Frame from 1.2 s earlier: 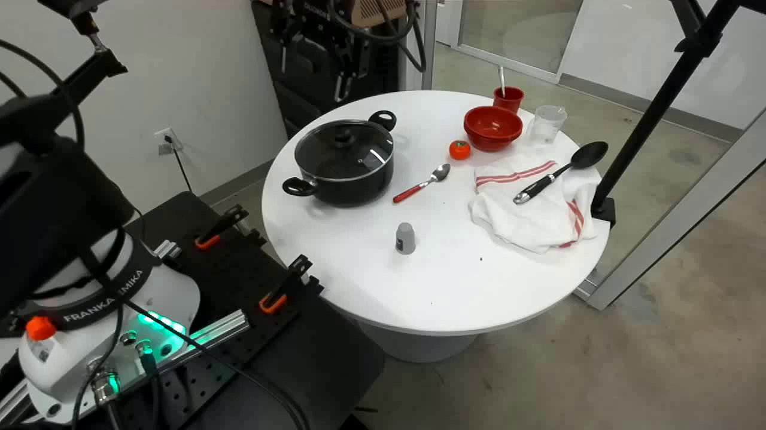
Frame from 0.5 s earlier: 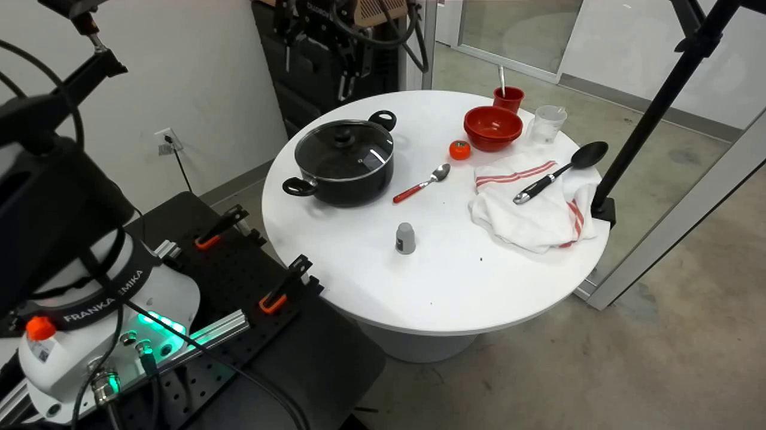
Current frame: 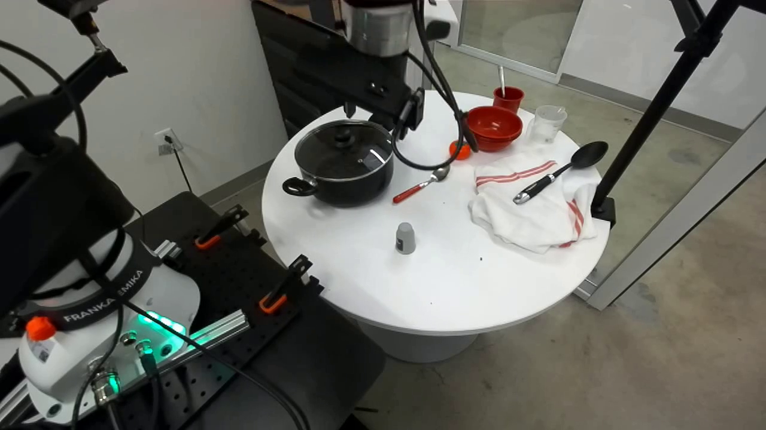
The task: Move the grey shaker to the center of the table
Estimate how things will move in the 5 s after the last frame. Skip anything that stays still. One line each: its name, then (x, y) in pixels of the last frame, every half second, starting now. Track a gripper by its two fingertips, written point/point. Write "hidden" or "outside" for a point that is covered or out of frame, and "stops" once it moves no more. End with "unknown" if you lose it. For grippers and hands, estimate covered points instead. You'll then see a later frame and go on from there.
grey shaker: (406, 238) (406, 238) (406, 238) (406, 238) (406, 238) (403, 237) (404, 234) (405, 196) (406, 135) (412, 108) (417, 126)
gripper: (398, 138)/(354, 117) (416, 207)/(376, 187) (413, 232)/(375, 214) (421, 242)/(385, 226) (420, 247)/(386, 231) (413, 239)/(390, 229) (415, 242)/(399, 235) (400, 195)/(384, 189) (403, 122)/(388, 116) (422, 105)/(407, 98) (425, 130)/(413, 122)

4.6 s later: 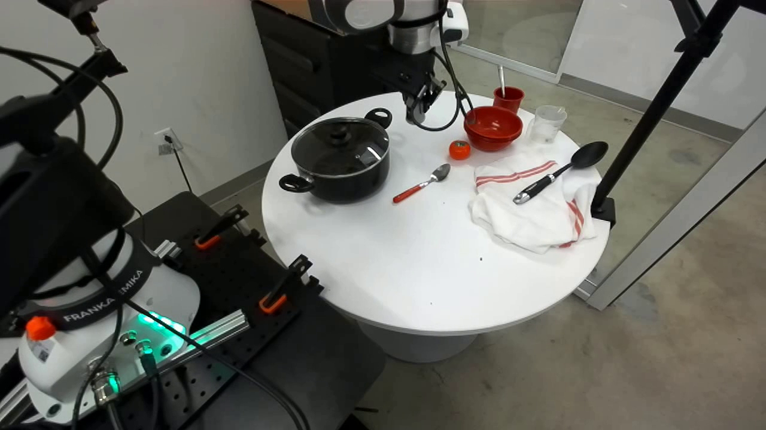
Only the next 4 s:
grey shaker: (414, 110) (418, 130) (421, 145) (419, 154) (416, 163) (418, 168) stops
gripper: (423, 111)/(409, 104) (426, 132)/(415, 123) (428, 147)/(417, 139) (420, 163)/(408, 156) (420, 164)/(408, 157) (432, 168)/(409, 154) (423, 156)/(396, 138) (408, 106)/(376, 86) (380, 80)/(341, 56)

